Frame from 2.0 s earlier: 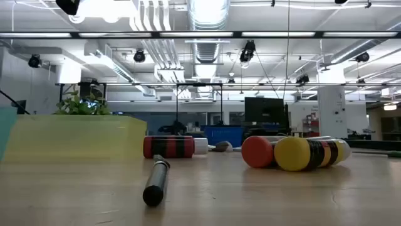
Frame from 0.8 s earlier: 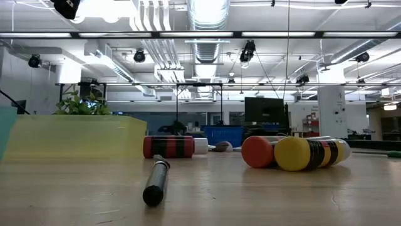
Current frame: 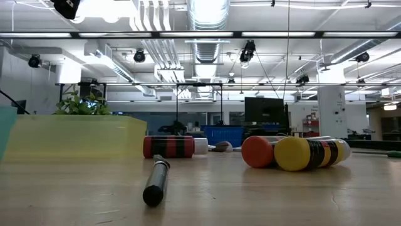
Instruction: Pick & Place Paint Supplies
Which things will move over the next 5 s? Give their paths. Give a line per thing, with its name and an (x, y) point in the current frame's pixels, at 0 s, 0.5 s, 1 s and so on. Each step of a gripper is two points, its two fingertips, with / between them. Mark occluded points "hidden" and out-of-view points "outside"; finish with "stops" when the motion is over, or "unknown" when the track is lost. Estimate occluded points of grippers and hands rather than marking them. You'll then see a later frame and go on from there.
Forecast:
robot's right gripper: outside outside outside outside outside (348, 17)/(355, 28) outside outside outside outside outside

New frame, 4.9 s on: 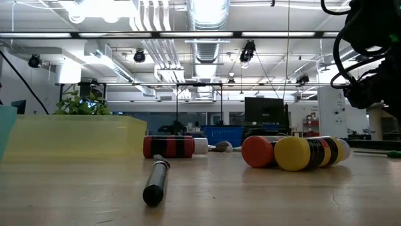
green-handled scissors: (387, 154) (387, 154) (387, 154) (383, 147) (354, 114) (275, 81) (199, 70) (139, 77) (106, 98) (98, 149) (98, 149)
robot's left gripper: outside outside outside outside outside outside (109, 6)/(109, 0) (57, 28)/(57, 22) (55, 29)/(55, 22) (55, 29)/(55, 22) (63, 33)/(62, 27)
robot's right gripper: outside outside outside outside (356, 106)/(356, 106) (264, 55)/(264, 55) (193, 61)/(193, 61) (126, 53)/(126, 53) (101, 85)/(101, 85) (101, 80)/(104, 86) (175, 86)/(181, 91)

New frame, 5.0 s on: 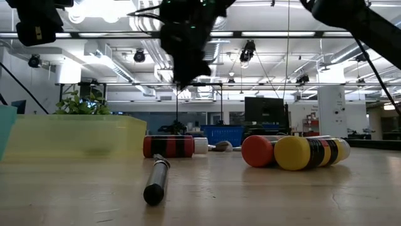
red-handled scissors: hidden hidden hidden hidden hidden hidden hidden (294, 117) (235, 87) (169, 60) (132, 80)
robot's left gripper: (63, 33)/(62, 27) (77, 33)/(77, 28) (91, 27)/(91, 21) (98, 18)/(98, 11) (100, 16)/(100, 10) (100, 16)/(100, 10) (100, 16)/(100, 10) (100, 16)/(101, 9) (107, 24)/(108, 18) (102, 28)/(102, 23) (96, 29)/(97, 24)
robot's right gripper: (175, 86)/(181, 91) (244, 103)/(250, 104) (298, 129)/(306, 128) (310, 140)/(317, 139) (316, 142)/(324, 140) (327, 151)/(336, 149) (331, 155)/(332, 155) (310, 130)/(310, 130) (259, 89)/(259, 89) (172, 73)/(172, 73) (127, 93)/(127, 93)

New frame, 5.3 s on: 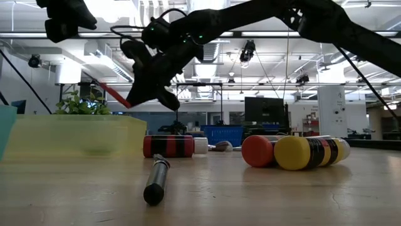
robot's left gripper: (96, 29)/(96, 24) (96, 29)/(97, 24) (97, 29)/(97, 24) (101, 24)/(101, 19) (109, 14)/(109, 8) (120, 5)/outside (127, 9)/(128, 2) (144, 57)/(145, 54) (196, 74)/(198, 72) (206, 124)/(207, 126) (202, 138)/(204, 139)
robot's right gripper: (125, 104)/(126, 104) (124, 97)/(129, 103) (157, 86)/(163, 95) (193, 100)/(199, 104) (201, 126)/(205, 125) (205, 130)/(205, 127) (198, 102)/(201, 103) (225, 4)/(230, 14) outside outside outside

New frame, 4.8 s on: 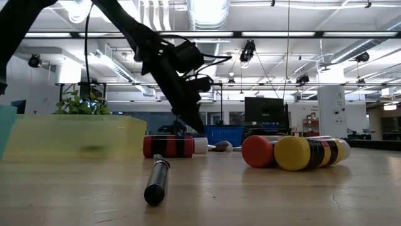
blue-handled scissors: hidden hidden hidden hidden hidden hidden (190, 130) (183, 115) (151, 113) hidden hidden
robot's left gripper: (203, 133)/(205, 133) (203, 141)/(204, 142) (202, 141)/(204, 141) (201, 142)/(203, 142) (202, 149)/(204, 149) (202, 151)/(202, 151) (203, 139)/(203, 139) (197, 106)/(197, 106) (151, 88)/(151, 88) (96, 109)/(96, 109) (124, 77)/(123, 73)

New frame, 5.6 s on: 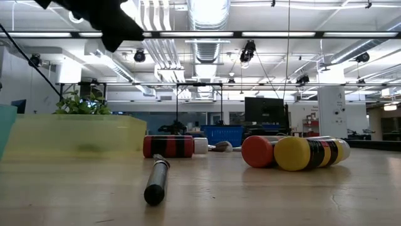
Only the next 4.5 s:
paintbrush with fluffy bristles: (204, 148) (204, 148) (204, 148) (204, 148) (204, 148) (204, 148) (204, 148) (203, 148) (202, 133) (200, 105)
robot's left gripper: (144, 39)/(143, 33) (169, 31)/(170, 27) (162, 53)/(164, 44) (191, 79)/(191, 73) (221, 123)/(222, 122) (204, 141)/(205, 142) (196, 150)/(196, 151) (195, 152)/(195, 152) (195, 149)/(195, 149) (182, 93)/(181, 91)

